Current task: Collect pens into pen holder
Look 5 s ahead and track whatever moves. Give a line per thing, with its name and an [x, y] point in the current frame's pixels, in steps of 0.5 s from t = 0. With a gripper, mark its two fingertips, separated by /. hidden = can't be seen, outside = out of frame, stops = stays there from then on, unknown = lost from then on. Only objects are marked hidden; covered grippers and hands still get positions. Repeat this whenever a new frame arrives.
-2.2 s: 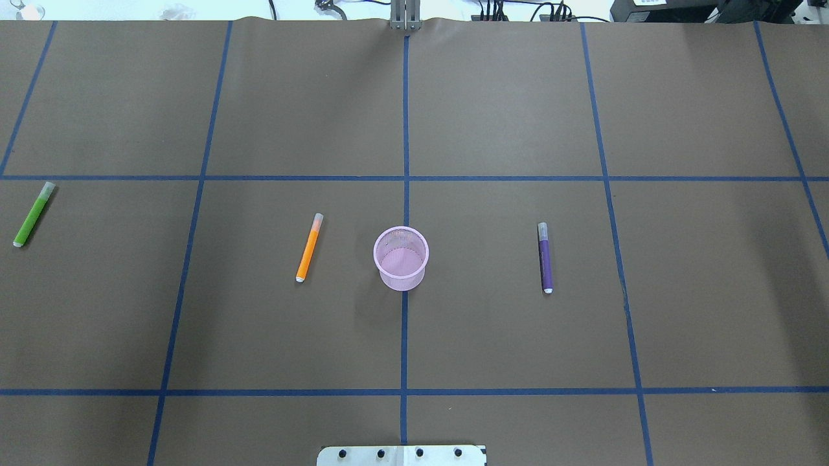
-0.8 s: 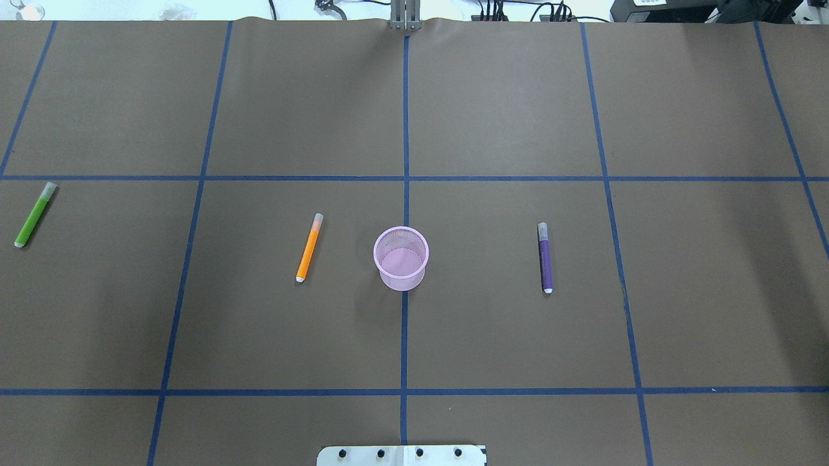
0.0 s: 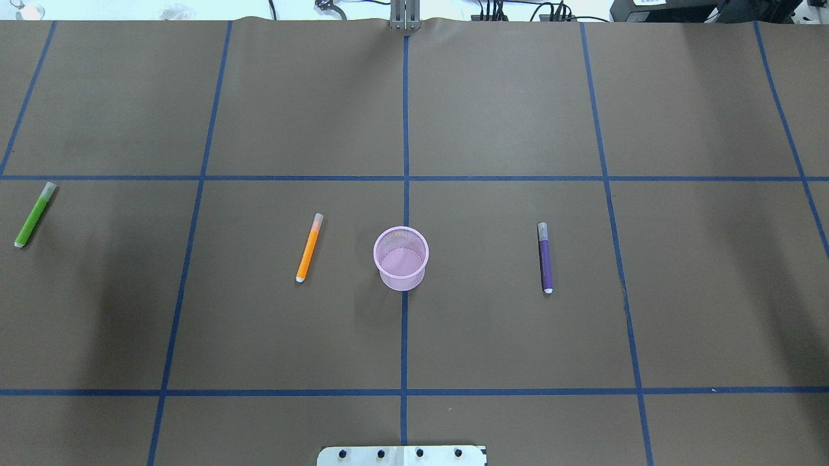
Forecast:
green pen: [35, 215] [35, 215] [35, 215] [35, 215] [35, 215] [35, 215] [35, 213] [87, 171] [175, 126] [254, 154] [334, 183]
robot's left gripper: outside [7, 188]/[47, 200] [29, 197]/[54, 205] [43, 190]/[64, 197] [46, 193]/[62, 198] [46, 195]/[59, 199] [52, 194]/[59, 196] [102, 147]/[108, 150] [194, 102]/[199, 107] [323, 120]/[327, 126] [408, 168]/[413, 175]

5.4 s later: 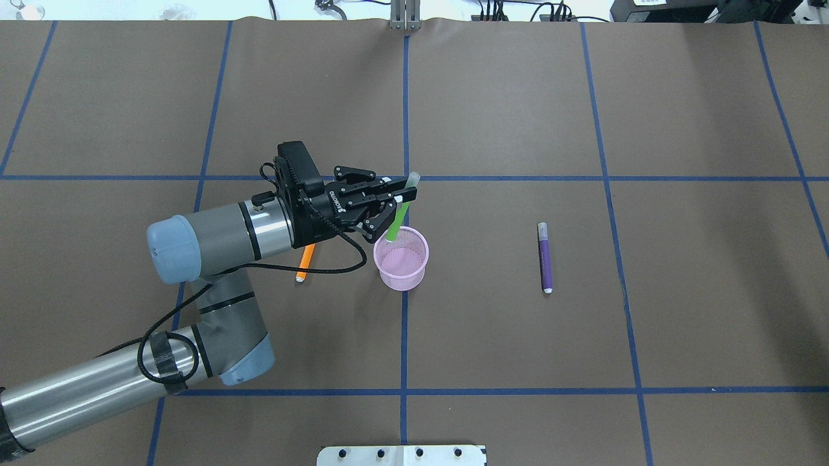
green pen: [403, 207] [404, 222] [405, 237] [405, 251] stops
robot's left gripper: [414, 191]/[419, 198] [413, 197]/[429, 220] [403, 176]/[432, 214] [349, 133]/[382, 168] [179, 83]/[212, 106] [29, 50]/[67, 76] outside outside stops
robot's right gripper: outside outside outside outside [782, 138]/outside [668, 162]/[721, 168] [594, 204]/[644, 206] [549, 221]/[597, 219] [530, 229]/[570, 229] [530, 240]/[560, 240] [539, 243]/[555, 243]

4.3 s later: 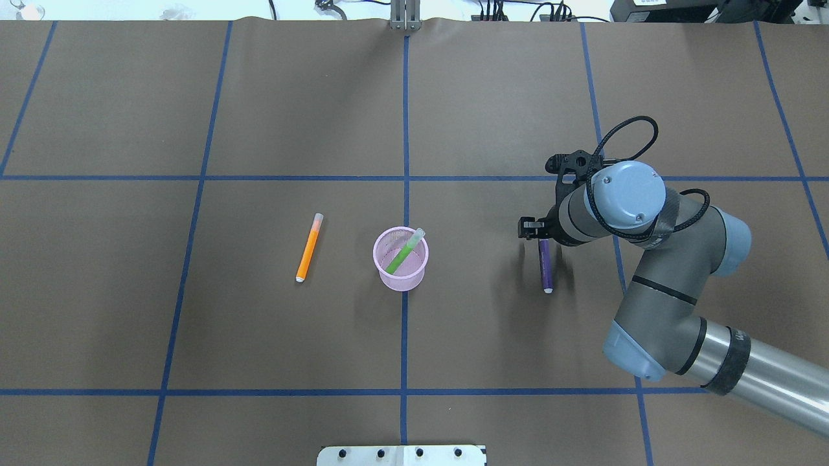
purple pen: [545, 258] [545, 258] [545, 258] [545, 256] [531, 208] [486, 175] [439, 188] [414, 206] [406, 223] [400, 249] [400, 249]
robot's left gripper: outside outside outside outside outside outside outside outside outside outside/[23, 111] [91, 129]/[131, 148]
robot's right gripper: [528, 237]/[563, 238] [538, 242]/[554, 243] [539, 244]/[554, 244] [540, 242]/[548, 242] [526, 197]/[535, 197] [482, 155]/[492, 156] [437, 170]/[447, 171] [411, 188]/[421, 190] [393, 199]/[429, 205] [391, 183]/[444, 195] [458, 137]/[510, 150]

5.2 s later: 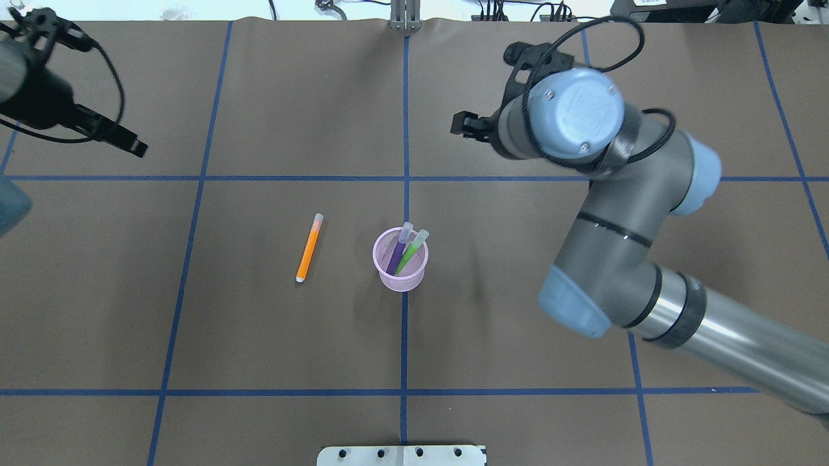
orange pen: [310, 247] [310, 247] [310, 247] [310, 247] [310, 247] [309, 247] [314, 237] [349, 201] [387, 202] [411, 220] [412, 229]
robot's left gripper: [134, 146]/[175, 162] [240, 196]/[285, 206] [277, 219]/[319, 228] [299, 228]/[330, 236] [305, 231]/[327, 236] [312, 232]/[321, 235] [318, 223]/[325, 225] [350, 180]/[357, 182] [396, 170]/[402, 174] [416, 205]/[421, 209] [417, 212]/[422, 216]
robot's right gripper: [492, 125]/[544, 135] [607, 103]/[660, 102] [682, 102]/[732, 95] [714, 104]/[763, 97] stops

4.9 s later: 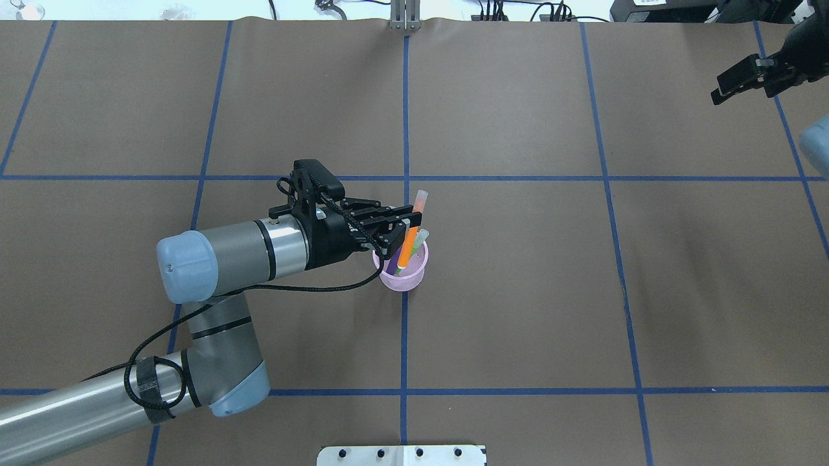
orange pen: [412, 229] [412, 229] [412, 229] [407, 235] [390, 252] stops
robot's left gripper: [417, 212]/[422, 216] [417, 212]/[422, 217] [417, 212]/[423, 217] [416, 210]/[423, 217] [410, 199]/[419, 207] [345, 165]/[368, 182] [249, 114]/[278, 132] [187, 76]/[214, 91] stops
robot's right gripper: [715, 100]/[765, 93] [715, 100]/[765, 93] [715, 100]/[765, 93] [715, 99]/[765, 92] [728, 95]/[778, 87] [797, 104]/outside outside outside outside outside outside

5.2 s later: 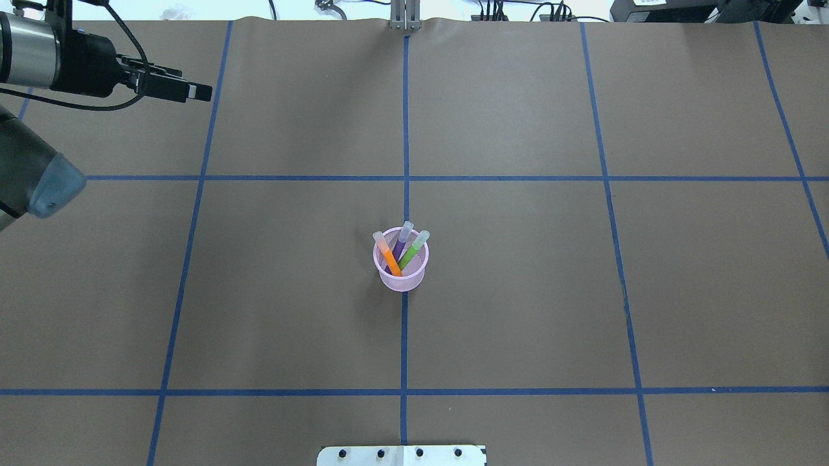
yellow pen: hidden hidden hidden hidden hidden hidden hidden [772, 79] [717, 78] [655, 90] [569, 104]
robot's left gripper: [185, 79]/[212, 94] [185, 79]/[212, 94] [185, 79]/[212, 94] [185, 79]/[212, 94] [185, 78]/[212, 93] [185, 80]/[212, 96] [187, 83]/[215, 98] [186, 86]/[214, 100] [148, 70]/[180, 86] [30, 33]/[68, 62] outside
robot's right gripper: outside outside outside outside outside outside [828, 103]/outside [759, 62]/[767, 60] [715, 62]/[723, 60] [656, 73]/[664, 71] [534, 99]/[543, 97]

